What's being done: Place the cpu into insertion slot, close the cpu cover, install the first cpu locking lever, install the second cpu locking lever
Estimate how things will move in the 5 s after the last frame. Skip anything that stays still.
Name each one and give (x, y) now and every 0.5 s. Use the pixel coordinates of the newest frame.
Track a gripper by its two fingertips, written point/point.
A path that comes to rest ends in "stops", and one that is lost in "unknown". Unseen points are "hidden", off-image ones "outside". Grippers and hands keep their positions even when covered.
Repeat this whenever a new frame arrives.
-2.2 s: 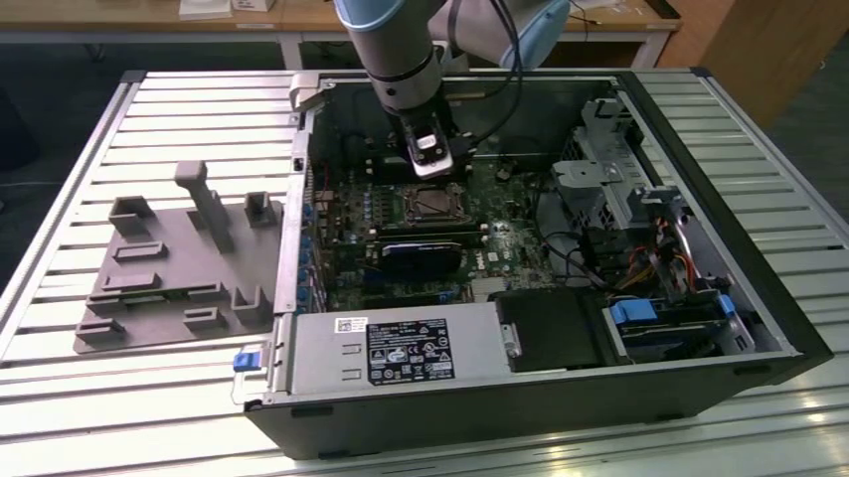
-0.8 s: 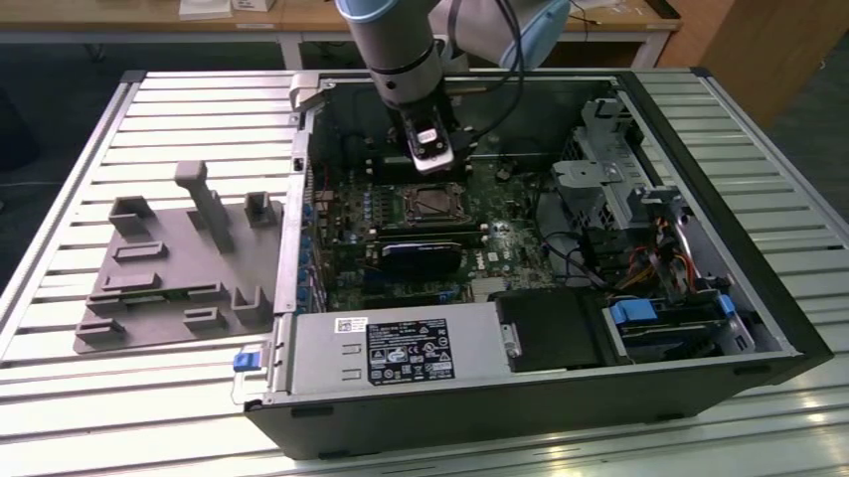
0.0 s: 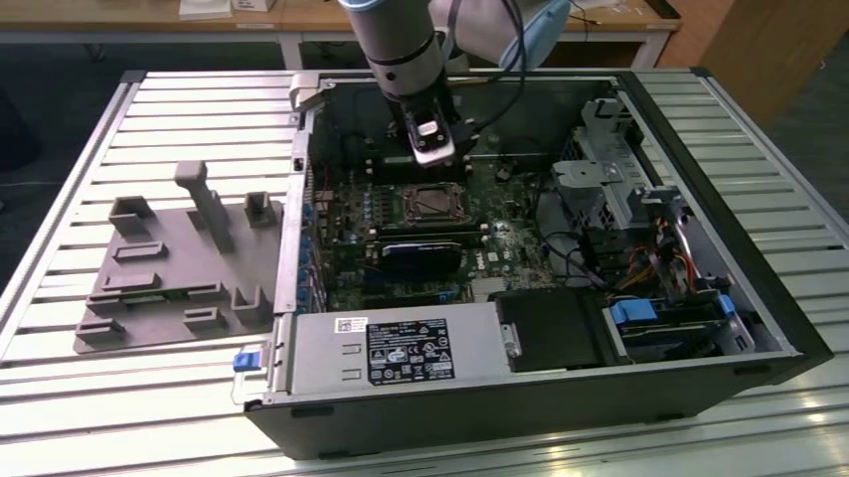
gripper: (444, 176)/(444, 176) (445, 176)/(444, 176) (443, 177)/(442, 177) (438, 180)/(438, 180) (435, 185)/(435, 185) (433, 192)/(433, 192) (433, 196)/(433, 196) (434, 201)/(433, 200) (434, 202)/(434, 202) (434, 199)/(434, 199) (435, 194)/(435, 194)

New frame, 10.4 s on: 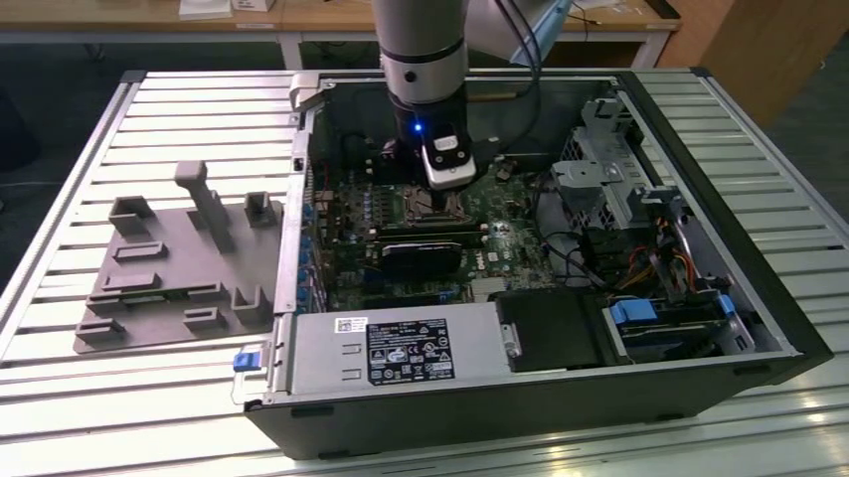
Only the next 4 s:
gripper: (440, 211)/(440, 211) (440, 212)/(440, 212) (438, 214)/(437, 214) (433, 217)/(433, 217) (428, 218)/(427, 218) stops

